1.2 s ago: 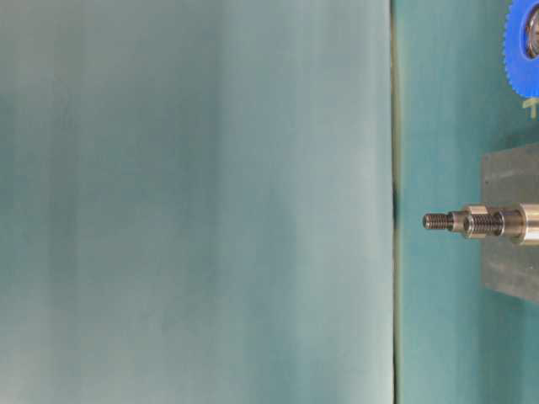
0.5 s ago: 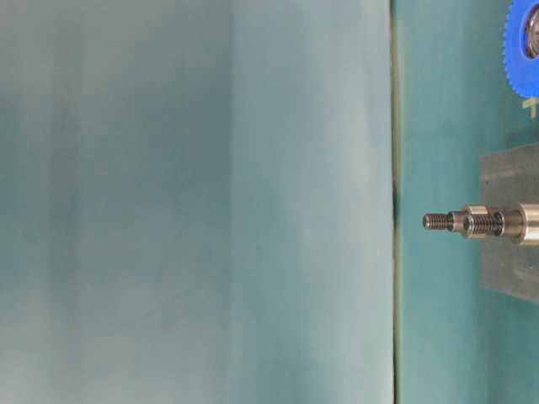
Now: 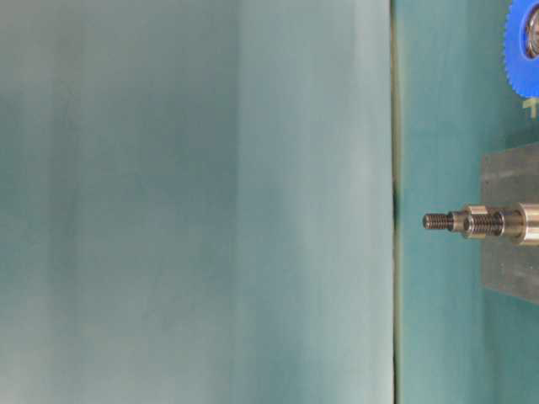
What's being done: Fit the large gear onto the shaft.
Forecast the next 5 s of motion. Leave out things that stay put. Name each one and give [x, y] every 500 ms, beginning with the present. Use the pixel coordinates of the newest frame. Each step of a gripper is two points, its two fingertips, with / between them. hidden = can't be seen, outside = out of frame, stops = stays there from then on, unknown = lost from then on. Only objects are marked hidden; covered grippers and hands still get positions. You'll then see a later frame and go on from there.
large blue gear: [537, 34] [537, 34] [537, 34] [537, 34] [532, 39] [470, 89] [396, 175] [410, 221] [424, 224] [431, 222] [438, 220]
robot's right gripper: outside [448, 11]/[421, 18] [529, 33]/[482, 40] outside/[505, 40] outside/[515, 45] [454, 86]/[436, 85] [371, 215]/[362, 201] [389, 232]/[379, 216] [409, 233]/[399, 217] [409, 226]/[400, 210] [418, 230]/[405, 210]

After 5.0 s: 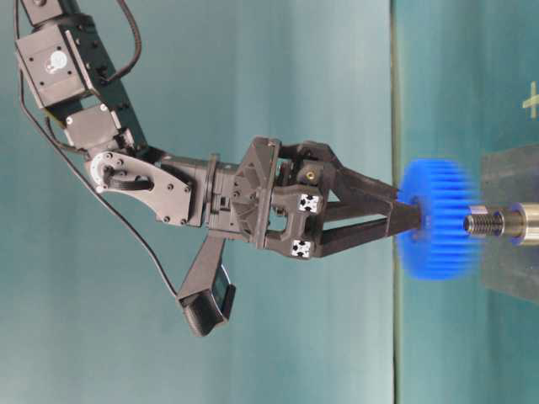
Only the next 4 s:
large blue gear: [438, 220] [445, 221] [450, 221] stops
robot's right gripper: [418, 230]/[405, 210] [408, 246]/[396, 224] [433, 258]/[417, 235] [419, 258]/[404, 237] [338, 163]/[330, 163] [315, 108]/[309, 113] [363, 42]/[349, 57] [460, 3]/[438, 22] [412, 50]/[396, 63]

